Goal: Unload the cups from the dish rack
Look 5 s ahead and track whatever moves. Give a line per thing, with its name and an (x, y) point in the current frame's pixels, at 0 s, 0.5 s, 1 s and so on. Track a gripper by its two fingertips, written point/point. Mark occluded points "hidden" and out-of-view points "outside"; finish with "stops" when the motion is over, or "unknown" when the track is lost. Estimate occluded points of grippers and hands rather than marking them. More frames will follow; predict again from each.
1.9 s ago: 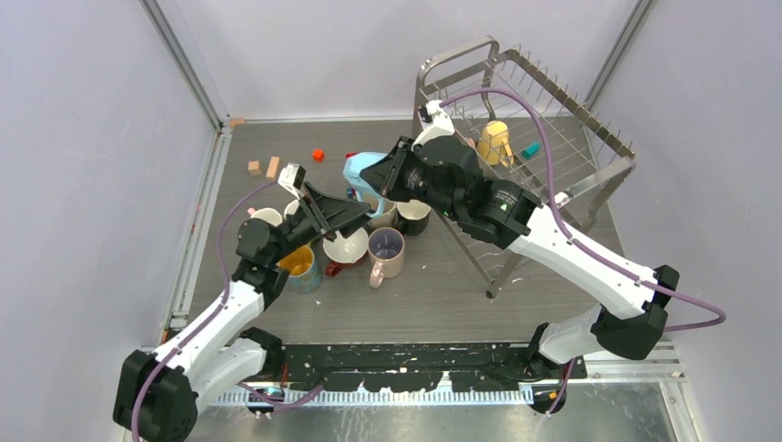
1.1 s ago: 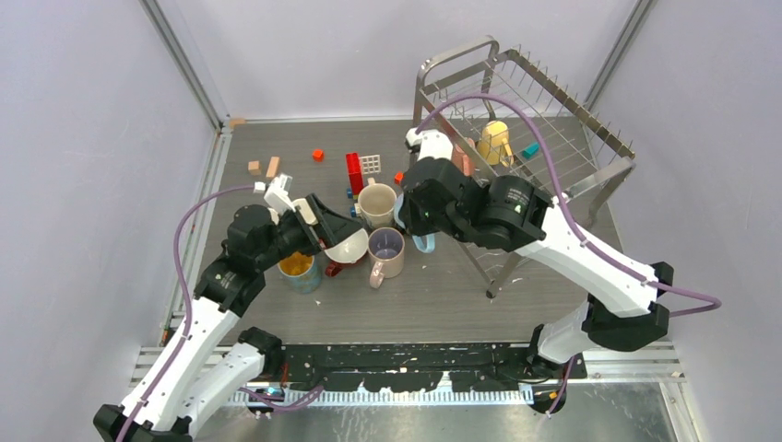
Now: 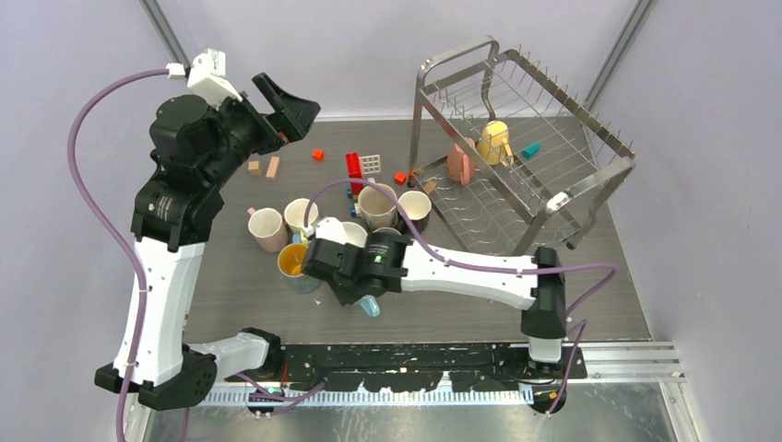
robot's left gripper: (281, 117)/(317, 103) (278, 115)/(315, 103) (279, 120)/(317, 108) (282, 122)/(319, 111) (282, 117)/(319, 106) (269, 78)/(308, 67) (295, 105)/(332, 95) (351, 153)/(388, 152) (403, 171)/(439, 178) (434, 179)/(461, 185) (457, 175)/(476, 178)
robot's right gripper: (346, 292)/(348, 290) (337, 304)/(340, 302) (336, 307)/(338, 305) (328, 306)/(336, 299) (323, 299)/(337, 287) (328, 263)/(356, 244) (369, 184)/(417, 167) (395, 124)/(443, 118) (417, 125)/(463, 120) (427, 132)/(472, 128) (443, 138)/(488, 134)

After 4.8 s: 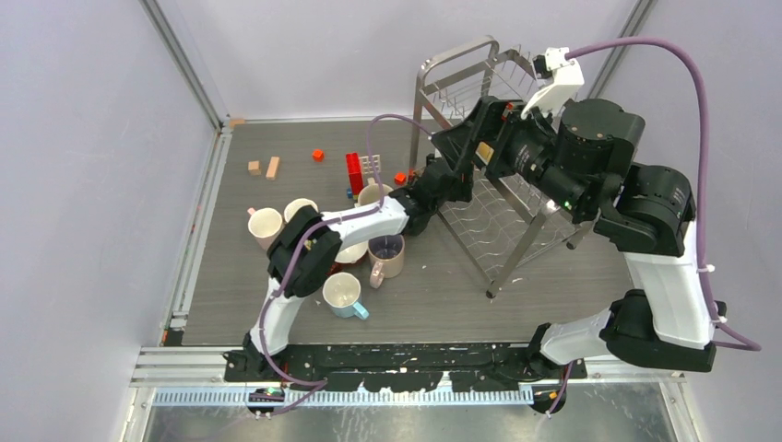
salmon pink mug: hidden hidden hidden hidden hidden hidden hidden (421, 172) (375, 151) (362, 136) (362, 126)
robot's left gripper: (451, 178)/(472, 182) (460, 176)/(475, 178) (460, 178)/(474, 179) (463, 178)/(468, 179) (459, 188)/(464, 189) (459, 192)/(464, 193) (449, 192)/(454, 193) (410, 196)/(414, 196) (364, 180)/(368, 179) (359, 160)/(359, 158) (359, 155)/(357, 153)
robot's right gripper: (436, 136)/(481, 132) (449, 141)/(494, 137) (450, 145)/(495, 141) (454, 146)/(498, 141) (447, 152)/(491, 147) (452, 154)/(496, 149) (448, 158)/(492, 153) (436, 158)/(480, 152) (399, 163)/(441, 158) (382, 152)/(418, 154) (370, 130)/(395, 138)

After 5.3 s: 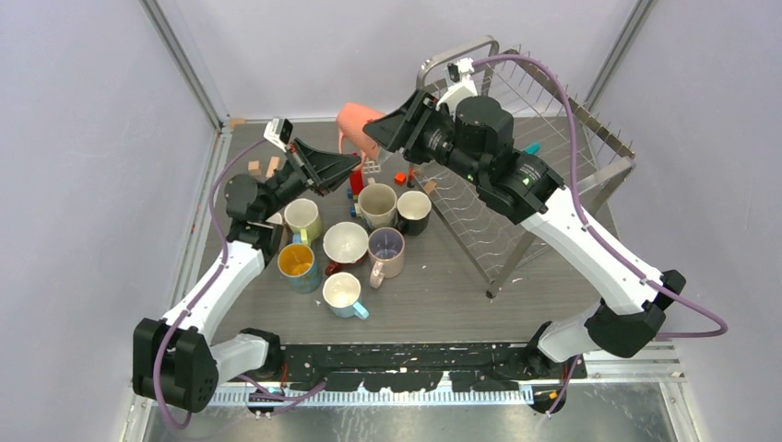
salmon pink mug: (362, 128) (365, 129) (379, 144) (402, 170) (408, 231) (406, 275) (402, 294) stops
robot's left gripper: (361, 160)/(360, 157) (367, 161)/(366, 159) (370, 182)/(363, 171) (346, 206)/(362, 193) (325, 199)/(351, 186) (322, 196)/(349, 183) (322, 195)/(349, 183) (322, 195)/(349, 183) (323, 195)/(350, 183) (327, 199)/(353, 189) (355, 207)/(383, 201)
robot's right gripper: (367, 128)/(384, 134) (371, 130)/(378, 133) (380, 141)/(382, 142) (401, 164)/(404, 164) (399, 227)/(401, 227) (393, 278)/(395, 277) (387, 299)/(389, 298) (390, 303)/(392, 302) (386, 304)/(393, 300) (377, 293)/(391, 286) (368, 232)/(403, 219)

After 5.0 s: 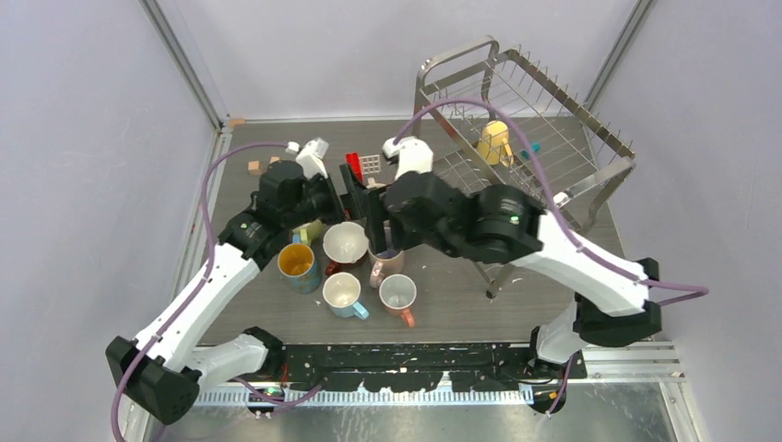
robot's left gripper: (356, 207)/(383, 201) (407, 207)/(438, 207) (458, 181)/(490, 183) (482, 156)/(514, 160) (478, 150)/(511, 153) (478, 148)/(510, 150) (475, 138)/(507, 140) (479, 133)/(504, 137) (483, 131)/(496, 134) (478, 150)/(490, 153) (497, 134)/(518, 138)
robot's right gripper: (368, 231)/(404, 218) (417, 187)/(462, 176) (443, 172)/(486, 162) (439, 174)/(484, 164) (438, 178)/(485, 166) (441, 182)/(488, 170) (439, 185)/(487, 171) (436, 187)/(484, 172) stops

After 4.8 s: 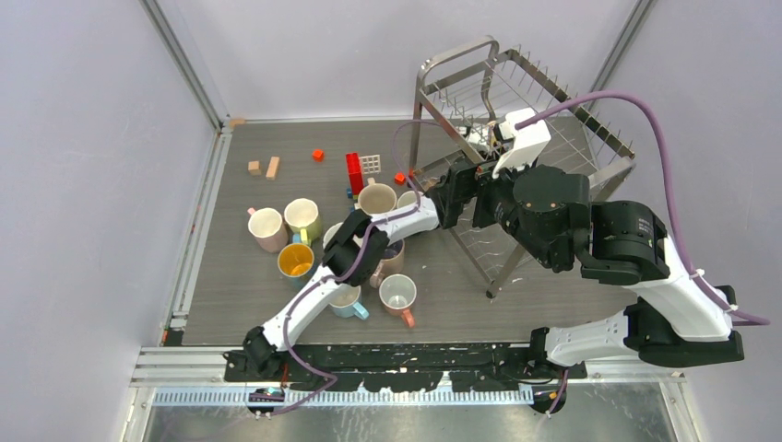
yellow mug: (497, 142) (495, 141) (494, 140) (494, 140) (494, 142) (494, 143) (494, 143) (495, 143) (494, 143) (494, 146) (490, 162)
robot's left gripper: (489, 144)/(508, 148) (492, 142)/(513, 146) (491, 155)/(510, 158) (486, 160)/(498, 162) (474, 160)/(482, 161) (474, 157)/(483, 158) (482, 147)/(490, 149) (483, 146)/(490, 148) (483, 150)/(487, 151) (484, 156)/(488, 157) (480, 172)/(484, 174)
robot's right gripper: (432, 188)/(481, 174) (435, 192)/(483, 177) (438, 193)/(486, 178) (439, 194)/(487, 179) (441, 194)/(488, 179) (439, 195)/(486, 180) (441, 196)/(488, 181) (440, 196)/(488, 181) (440, 196)/(488, 181) (440, 195)/(488, 181) (448, 195)/(494, 181)

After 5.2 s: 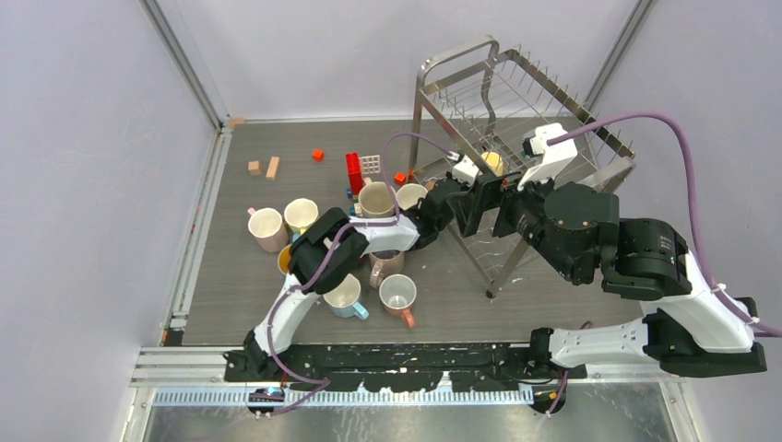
yellow mug: (489, 170) (479, 180) (455, 183) (420, 182) (384, 180) (365, 171) (362, 165) (363, 163) (364, 161) (364, 162) (362, 167)
robot's left gripper: (476, 181)/(481, 183) (471, 185)/(475, 187) (461, 190)/(465, 192) (435, 190)/(439, 192) (378, 177)/(382, 177) (350, 167)/(354, 166) (345, 159)/(348, 157) (347, 158)/(350, 155) (346, 154)/(348, 151) (347, 157)/(349, 153) (343, 155)/(356, 139)
robot's right gripper: (451, 195)/(497, 182) (462, 191)/(509, 180) (461, 191)/(508, 181) (443, 190)/(491, 177) (405, 191)/(452, 175) (370, 206)/(411, 185) (371, 208)/(408, 185) (365, 189)/(392, 170) (376, 177)/(387, 169) (387, 174)/(390, 171) (388, 178)/(392, 176)

